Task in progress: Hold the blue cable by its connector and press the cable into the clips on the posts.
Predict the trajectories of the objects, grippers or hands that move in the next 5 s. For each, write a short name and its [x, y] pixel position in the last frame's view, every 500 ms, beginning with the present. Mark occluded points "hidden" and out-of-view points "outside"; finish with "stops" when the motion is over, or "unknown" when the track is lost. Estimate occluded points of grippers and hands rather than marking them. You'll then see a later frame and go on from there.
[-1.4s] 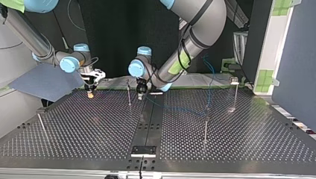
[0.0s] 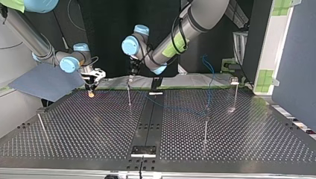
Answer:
robot's left gripper: [133, 79] [133, 76] [130, 77] [131, 78] [131, 77] [130, 75] [134, 75] [138, 70] [142, 68] [152, 68] [159, 60]

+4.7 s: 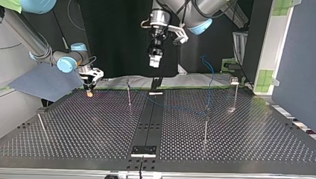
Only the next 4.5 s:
robot's left gripper: [154, 66] [162, 57] [172, 48] [182, 43] stops

